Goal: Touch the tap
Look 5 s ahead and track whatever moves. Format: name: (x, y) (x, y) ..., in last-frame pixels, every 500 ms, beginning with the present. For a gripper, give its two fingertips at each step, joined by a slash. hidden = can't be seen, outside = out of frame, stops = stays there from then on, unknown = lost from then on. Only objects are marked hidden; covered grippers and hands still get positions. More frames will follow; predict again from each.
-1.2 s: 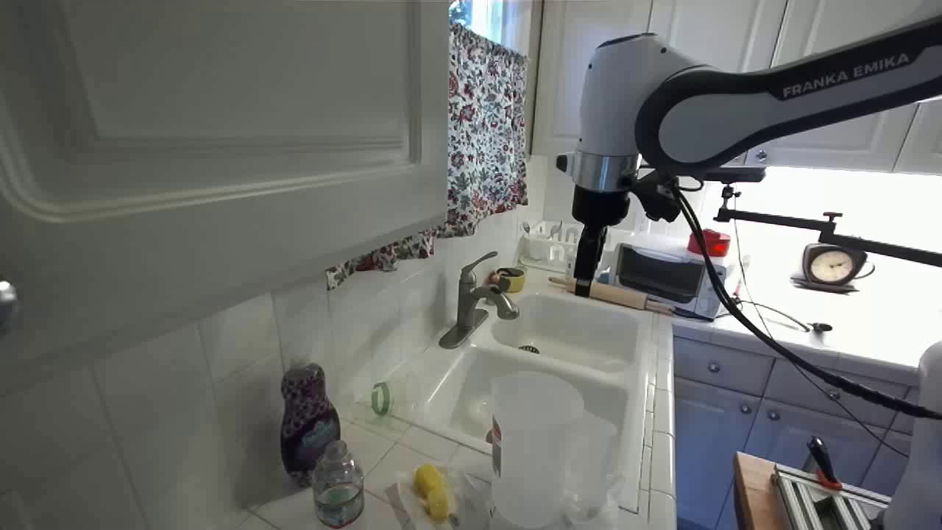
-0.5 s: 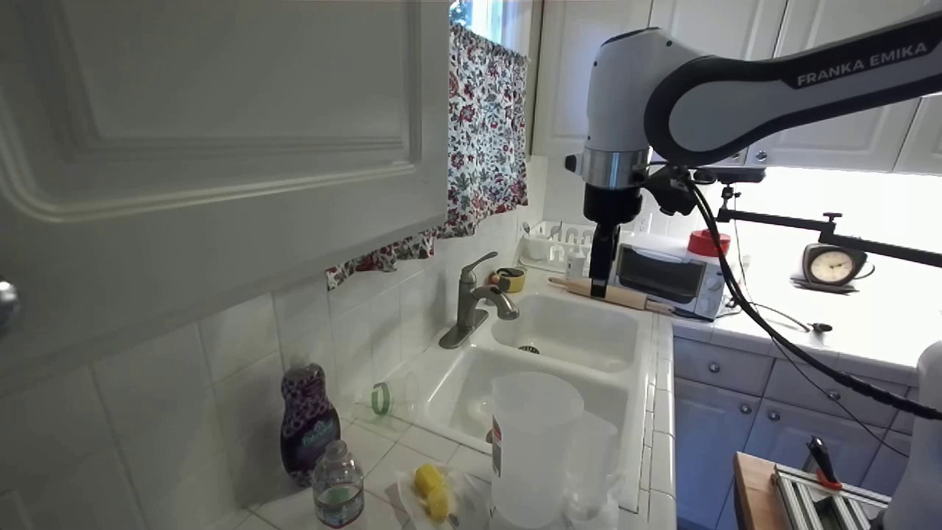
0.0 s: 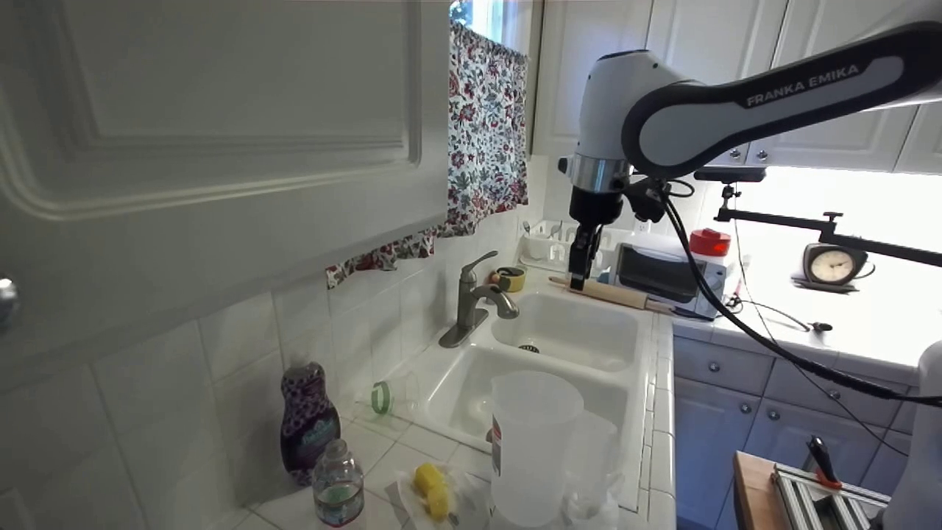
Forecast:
gripper: (583, 276)/(577, 288) (541, 289)/(540, 289) (527, 291)/(527, 291) (523, 300)/(523, 300) (511, 313)/(510, 313) (493, 289)/(493, 289) (500, 279)/(500, 279) (501, 284)/(501, 284) (494, 287)/(494, 288) stops

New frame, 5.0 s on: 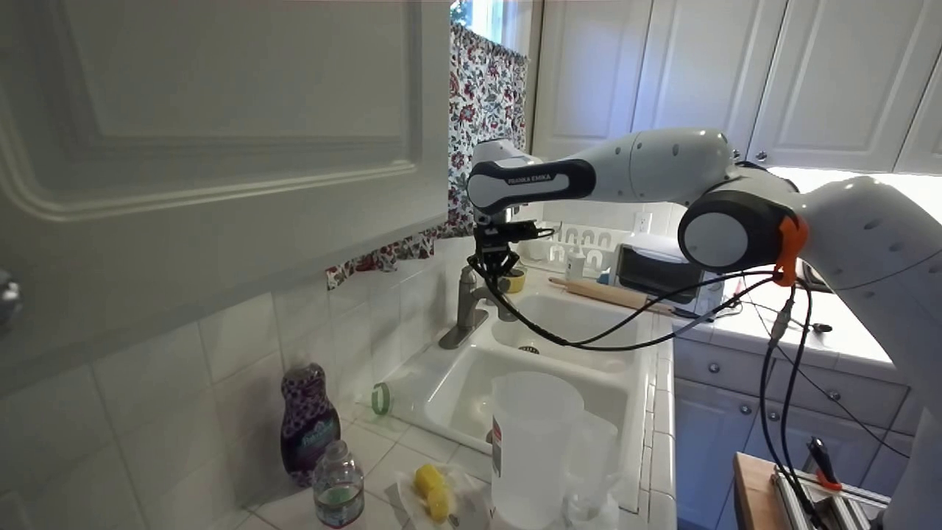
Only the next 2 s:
gripper: (495, 290)/(495, 290) (494, 288)/(493, 288) (493, 285)/(492, 285) (499, 270)/(498, 270) (513, 265)/(498, 266)

